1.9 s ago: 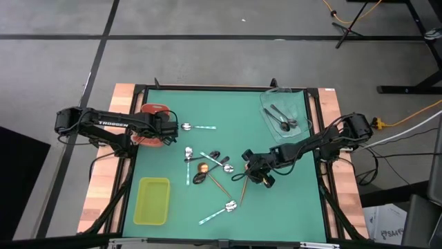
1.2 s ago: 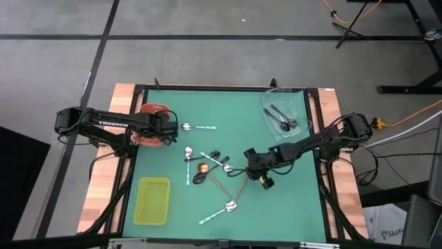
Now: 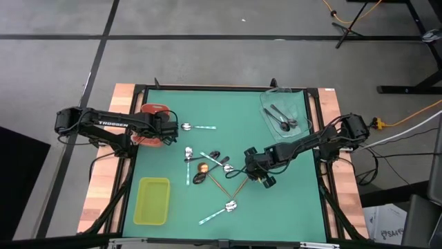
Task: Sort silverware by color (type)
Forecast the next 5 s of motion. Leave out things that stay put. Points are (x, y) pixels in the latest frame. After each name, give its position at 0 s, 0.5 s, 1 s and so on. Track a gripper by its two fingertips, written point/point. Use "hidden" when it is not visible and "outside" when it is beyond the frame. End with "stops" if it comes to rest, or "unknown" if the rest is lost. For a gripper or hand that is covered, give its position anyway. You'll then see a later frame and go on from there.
copper spoon: (246, 178) (241, 172) (236, 167) (230, 162) (222, 157) (216, 155) (216, 155) (216, 155) (216, 155) (216, 154) (215, 151)
robot's left gripper: (157, 127)/(162, 130) (162, 126)/(167, 129) (177, 127)/(181, 129) (193, 130)/(196, 132) (204, 141)/(207, 144) (209, 149)/(211, 152) (214, 155)/(216, 158) (214, 156)/(216, 159) (215, 157)/(215, 157) stops
robot's right gripper: (253, 173)/(252, 171) (253, 173)/(252, 172) (246, 165)/(245, 165) (239, 159)/(239, 159) (226, 151)/(226, 151) (220, 150)/(220, 150) stops

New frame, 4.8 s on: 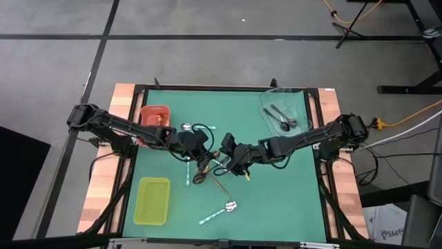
copper spoon: (216, 154) (213, 146) (190, 128) (166, 124) (160, 127) (153, 129) (156, 131) stops
robot's left gripper: (215, 156)/(216, 157) (215, 147)/(215, 148) (190, 126)/(190, 127) (165, 125)/(165, 125) (151, 128)/(152, 128) (151, 135)/(152, 136) (155, 135)/(155, 135) (157, 132)/(158, 133) stops

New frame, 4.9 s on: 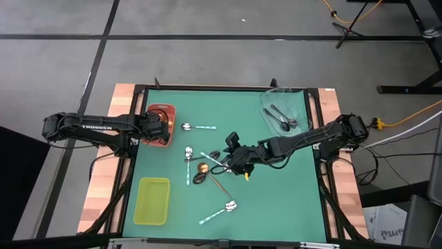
robot's left gripper: (157, 131)/(157, 131) (157, 130)/(158, 131) (155, 130)/(159, 131) (156, 129)/(160, 131) (166, 127)/(170, 129) (179, 143)/(182, 144) (187, 164)/(190, 165) (185, 168)/(188, 170) (186, 165)/(190, 166) (187, 166)/(190, 168) (188, 170)/(191, 171)

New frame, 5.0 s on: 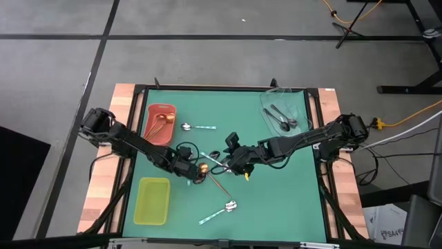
silver spoon with teal handle: (189, 165) (189, 165) (187, 165) (187, 165) (187, 165) (185, 163) (180, 168) (166, 182) (152, 196) stops
robot's left gripper: (188, 170)/(191, 171) (188, 170)/(191, 171) (185, 169)/(187, 170) (184, 169)/(185, 170) (186, 169)/(186, 169) (185, 165)/(185, 165) (177, 172)/(178, 173) (158, 197)/(158, 197) (144, 207)/(145, 207) (146, 200)/(146, 200) (151, 200)/(151, 200)

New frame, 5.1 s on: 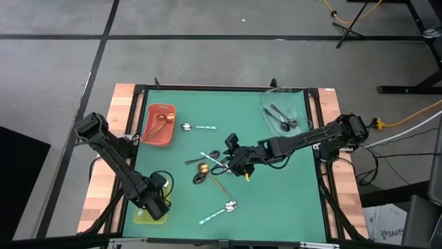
robot's left gripper: (151, 200)/(152, 200) (153, 200)/(154, 201) (153, 199)/(154, 200) (152, 198)/(155, 201) (151, 199)/(154, 202) (153, 204)/(156, 207) (160, 211)/(163, 214) (171, 202)/(173, 205) (181, 189)/(183, 193) (189, 176)/(191, 180) (195, 161)/(196, 164)

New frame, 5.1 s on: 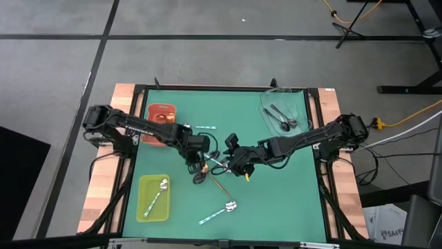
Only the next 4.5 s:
robot's left gripper: (196, 157)/(197, 160) (197, 138)/(199, 141) (199, 125)/(201, 129) (196, 116)/(198, 120) (198, 114)/(200, 118) (199, 118)/(201, 121) (198, 123)/(200, 126) stops

